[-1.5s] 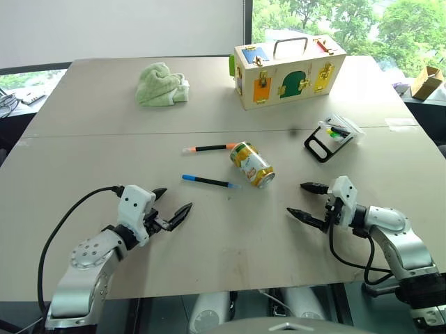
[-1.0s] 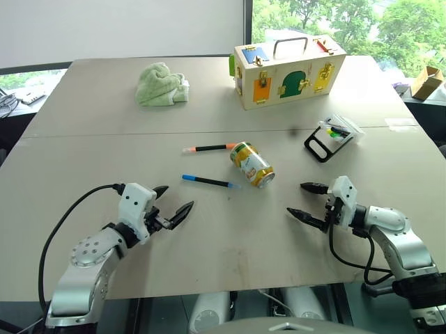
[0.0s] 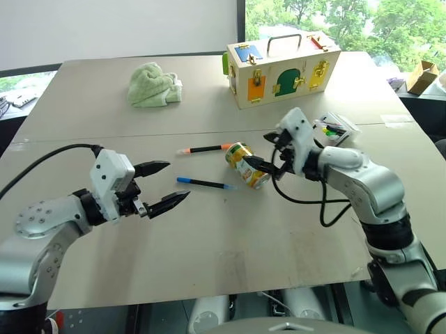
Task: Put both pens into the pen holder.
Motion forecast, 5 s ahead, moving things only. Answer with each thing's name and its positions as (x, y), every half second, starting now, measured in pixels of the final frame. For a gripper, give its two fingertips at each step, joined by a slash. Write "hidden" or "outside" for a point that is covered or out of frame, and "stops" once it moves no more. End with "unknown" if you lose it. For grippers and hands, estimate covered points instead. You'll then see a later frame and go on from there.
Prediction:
yellow drink can: (252, 165) (251, 162) (250, 159) (316, 158) (388, 160) (378, 163) (359, 169) (339, 175) (390, 165) (427, 157) (443, 153)
left gripper: (171, 164)/(190, 191) (175, 165)/(194, 195) (178, 166)/(198, 198) (195, 160)/(212, 194) (211, 152)/(226, 188) (209, 156)/(224, 189) (202, 159)/(218, 190) (196, 163)/(213, 191) (195, 163)/(211, 191) (192, 168)/(208, 196) (178, 175)/(197, 199)
right gripper: (263, 136)/(242, 157) (261, 146)/(241, 166) (259, 156)/(240, 175) (324, 154)/(302, 174) (394, 154)/(368, 174) (377, 158)/(353, 178) (343, 163)/(323, 185) (309, 169)/(293, 191) (312, 172)/(296, 194) (307, 175)/(293, 200) (301, 176)/(291, 205)

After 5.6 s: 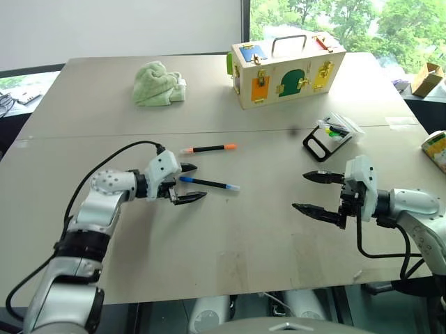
yellow drink can: (444, 152) (438, 150) (435, 150) (433, 150) (432, 151) (431, 152) (431, 152) (431, 152) (431, 152) hidden (431, 152)
blue and black pen: (208, 184) (208, 184) (216, 180) (241, 153) (258, 136) (270, 136) (312, 114) (335, 108) (333, 125) stops
left gripper: (198, 167)/(208, 193) (196, 177)/(200, 195) (202, 183)/(203, 187) (223, 165)/(225, 170) (239, 155)/(242, 160) (235, 146)/(243, 159) (236, 142)/(246, 168) (240, 144)/(249, 174) (239, 143)/(248, 172) (229, 126)/(243, 150) (212, 136)/(220, 154)
right gripper: (302, 175)/(291, 205) (304, 178)/(292, 207) (300, 168)/(287, 196) (279, 140)/(267, 157) (259, 127)/(252, 133) (265, 127)/(261, 131) (307, 104)/(302, 110) (332, 92)/(322, 103) (332, 97)/(320, 114) (325, 88)/(303, 115) (305, 149)/(292, 174)

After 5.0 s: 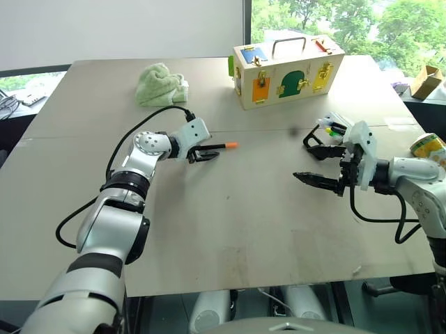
orange and black pen: (210, 148) (204, 138) (203, 131) (203, 131) (221, 118) (244, 102) (267, 85) (282, 93) (289, 105) (308, 108) (334, 105)
left gripper: (212, 136)/(220, 154) (225, 152)/(227, 155) (212, 146)/(220, 153) (173, 129)/(193, 145) (194, 126)/(209, 138) (218, 119)/(226, 127) (241, 113)/(244, 116) (252, 124)/(255, 128) (251, 123)/(254, 135) (248, 120)/(254, 142) (250, 122)/(261, 148)
right gripper: (305, 149)/(292, 174) (306, 150)/(291, 174) (302, 147)/(287, 171) (300, 148)/(285, 172) (296, 139)/(280, 161) (289, 129)/(273, 148) (283, 118)/(266, 136) (269, 95)/(258, 101) (272, 93)/(266, 96) (290, 86)/(285, 92) (313, 85)/(308, 93)

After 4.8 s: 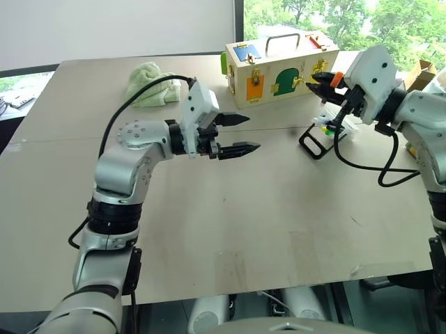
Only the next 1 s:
orange and black pen: (334, 98) (335, 115) (335, 124)
left gripper: (250, 118)/(261, 145) (250, 127)/(261, 153) (249, 129)/(261, 155)
right gripper: (311, 75)/(305, 83) (317, 99)/(313, 106) (319, 98)/(308, 117)

